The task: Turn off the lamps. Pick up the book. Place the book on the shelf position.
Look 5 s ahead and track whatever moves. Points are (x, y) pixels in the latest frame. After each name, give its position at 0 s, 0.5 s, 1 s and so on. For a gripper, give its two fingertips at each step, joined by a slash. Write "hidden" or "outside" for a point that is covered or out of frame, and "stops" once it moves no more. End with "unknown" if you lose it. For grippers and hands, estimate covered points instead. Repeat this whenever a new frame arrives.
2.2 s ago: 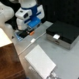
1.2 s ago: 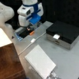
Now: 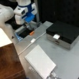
gripper: (25, 26)/(32, 21) (26, 26)/(32, 21) (26, 27)/(31, 23) (26, 27)/(32, 22) (27, 27)/(31, 23) (28, 26)/(29, 26) (28, 29)/(28, 29) (30, 32)/(30, 32) (33, 35)/(33, 35) (33, 36)/(33, 36) (34, 38)/(34, 38)

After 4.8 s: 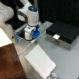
gripper: (34, 37)/(34, 37) (35, 39)/(35, 39) (36, 39)/(36, 39) (34, 37)/(34, 37) (33, 35)/(33, 35) (32, 32)/(32, 32) (33, 29)/(33, 29) (31, 30)/(35, 27) (29, 31)/(36, 26) (33, 31)/(39, 27) (41, 35)/(47, 31)

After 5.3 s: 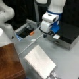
gripper: (45, 37)/(50, 33) (47, 40)/(51, 36) (46, 44)/(49, 41) (44, 45)/(47, 44) (42, 46)/(43, 46) (40, 46)/(41, 48) (39, 47)/(39, 49) (38, 48)/(38, 50) (38, 47)/(38, 50) (39, 49)/(38, 51) (39, 49)/(39, 50)

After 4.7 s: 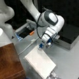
white spiral notebook: (40, 62) (41, 62) (42, 62) (44, 61) (46, 57) (47, 53) (47, 48) (46, 42) (42, 36) (34, 31) (24, 32)
gripper: (39, 49)/(38, 51) (39, 49)/(39, 50) (39, 49)/(39, 50) (42, 48)/(42, 49) (46, 46)/(45, 46) (48, 39)/(47, 40) (48, 33)/(47, 34) (48, 26)/(48, 27) (46, 20)/(45, 21) (41, 15)/(40, 15) (31, 17)/(31, 17)

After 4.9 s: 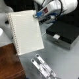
white spiral notebook: (26, 31) (13, 33) (6, 32) (3, 33) (1, 37) (1, 40) (1, 42) (1, 45) (1, 48) (1, 50) (1, 50)
gripper: (33, 16)/(33, 17) (22, 18)/(21, 18) (14, 17)/(14, 17) (8, 18)/(8, 19) (3, 22)/(3, 22) (3, 23)/(2, 24) (3, 27)/(3, 27) (2, 29)/(2, 29) (2, 29)/(0, 31) (3, 28)/outside (5, 23)/(7, 26)

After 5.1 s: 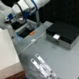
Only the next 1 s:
gripper: (7, 20)/(9, 23) (13, 18)/(19, 18) (22, 22)/(30, 18)

